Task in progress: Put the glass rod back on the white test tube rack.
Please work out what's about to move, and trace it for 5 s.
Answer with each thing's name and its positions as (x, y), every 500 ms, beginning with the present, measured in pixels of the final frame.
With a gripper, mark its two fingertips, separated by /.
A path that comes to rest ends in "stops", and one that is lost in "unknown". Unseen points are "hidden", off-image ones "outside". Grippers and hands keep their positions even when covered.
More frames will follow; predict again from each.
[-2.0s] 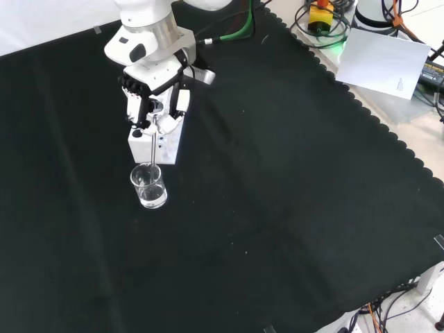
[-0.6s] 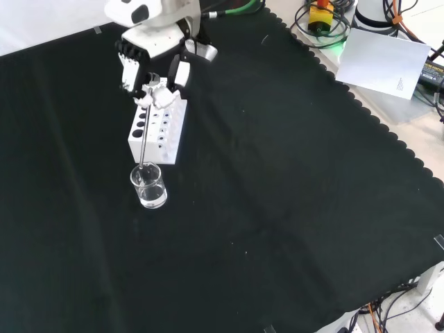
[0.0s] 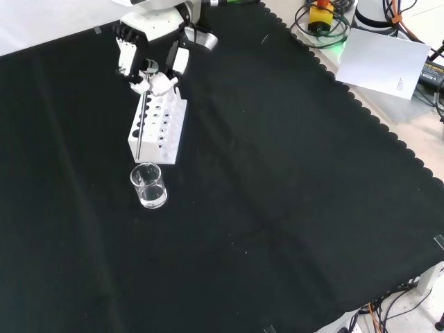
glass rod: (142, 117) (139, 105) (133, 91) (128, 78) (124, 67) (124, 56) (127, 47) (128, 42) (133, 37) (139, 32) (149, 35)
white robot gripper: (143, 90)/(151, 91) (139, 78)/(148, 79) (132, 62)/(140, 64) (125, 49)/(134, 51) (120, 37)/(129, 40) (120, 27)/(128, 30) (122, 17)/(131, 20) (124, 11)/(133, 14) (130, 6)/(138, 8) (137, 1)/(145, 3) (147, 3)/(155, 6)

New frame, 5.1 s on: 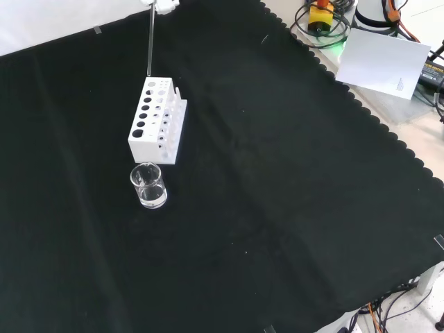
glass rod: (151, 35) (153, 40) (152, 45) (152, 49) (151, 51) (151, 55) (151, 60) (151, 71) (151, 73) stops
white robot gripper: (149, 3)/(157, 7) (151, 9)/(159, 12) (150, 16)/(157, 18) (148, 21)/(156, 23) (147, 23)/(155, 25) (147, 27)/(155, 29) (148, 33)/(155, 35) (147, 46)/(154, 49) (146, 49)/(153, 51) stops

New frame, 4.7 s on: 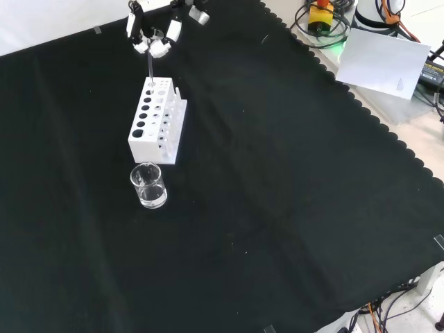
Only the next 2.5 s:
white robot gripper: (146, 51)/(153, 53) (144, 50)/(155, 52) (142, 49)/(156, 51) (141, 47)/(155, 50) (139, 42)/(155, 44) (142, 36)/(159, 40)

